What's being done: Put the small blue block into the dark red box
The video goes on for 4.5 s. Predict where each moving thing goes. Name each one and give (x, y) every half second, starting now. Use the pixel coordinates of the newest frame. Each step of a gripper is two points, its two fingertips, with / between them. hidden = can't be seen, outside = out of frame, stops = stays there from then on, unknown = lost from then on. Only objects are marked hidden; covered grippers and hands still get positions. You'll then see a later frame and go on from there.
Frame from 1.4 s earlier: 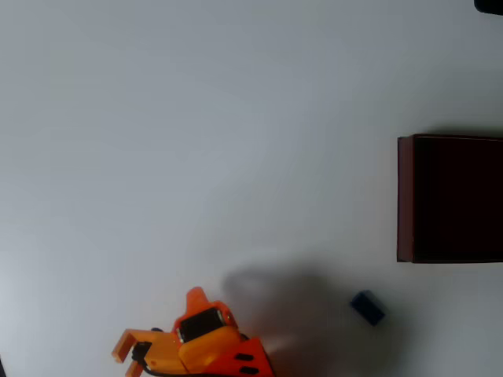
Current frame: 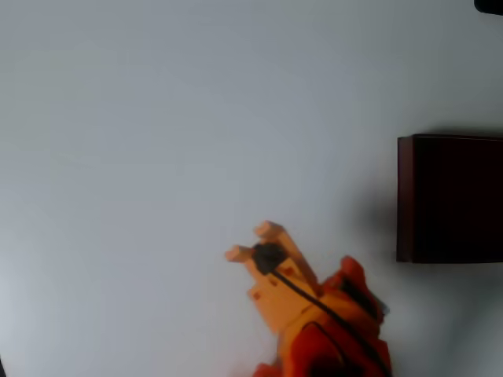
small blue block: (368, 308) hidden hidden hidden hidden hidden hidden hidden hidden (442, 204)
gripper: (320, 284)/(342, 264) (336, 292)/(364, 270) (343, 309)/(377, 292) (340, 315)/(373, 298) (353, 319)/(386, 304) (361, 323)/(370, 319) (384, 302)/(392, 298) (433, 202)/(442, 198) (440, 226)/(460, 217) (324, 252)/(328, 248)

